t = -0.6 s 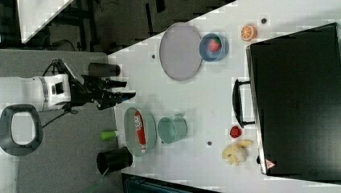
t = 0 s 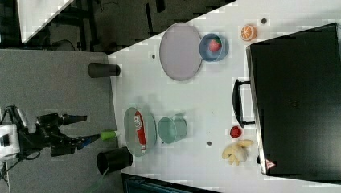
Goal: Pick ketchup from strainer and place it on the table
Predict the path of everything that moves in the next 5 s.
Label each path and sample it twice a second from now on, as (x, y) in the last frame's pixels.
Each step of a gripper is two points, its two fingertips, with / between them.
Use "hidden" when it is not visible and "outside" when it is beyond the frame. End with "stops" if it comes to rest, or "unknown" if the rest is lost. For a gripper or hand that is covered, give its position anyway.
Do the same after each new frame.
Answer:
red ketchup bottle: (141, 130) (141, 130) (141, 130) (141, 130) (141, 130) (141, 129) (141, 127) (134, 124) (120, 119) (106, 115) (124, 111)
black robot gripper: (87, 118)/(100, 136) (90, 125)/(101, 136) (97, 131)/(106, 136) (111, 133)/(119, 136) (125, 134)/(132, 136) (136, 134)/(141, 135) (140, 130)/(144, 132) (134, 127)/(138, 128) (121, 123)/(126, 124) (108, 119)/(113, 120) (126, 116)/(131, 117)

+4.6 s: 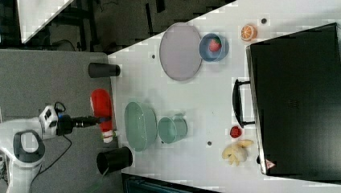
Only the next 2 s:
red ketchup bottle: (102, 114) (132, 109) (162, 105) (192, 101) (205, 108)
black robot gripper: (105, 118)/(110, 119) (135, 115)/(140, 116) (165, 112)/(169, 114) (194, 109)/(199, 111) (204, 114)/(209, 116)

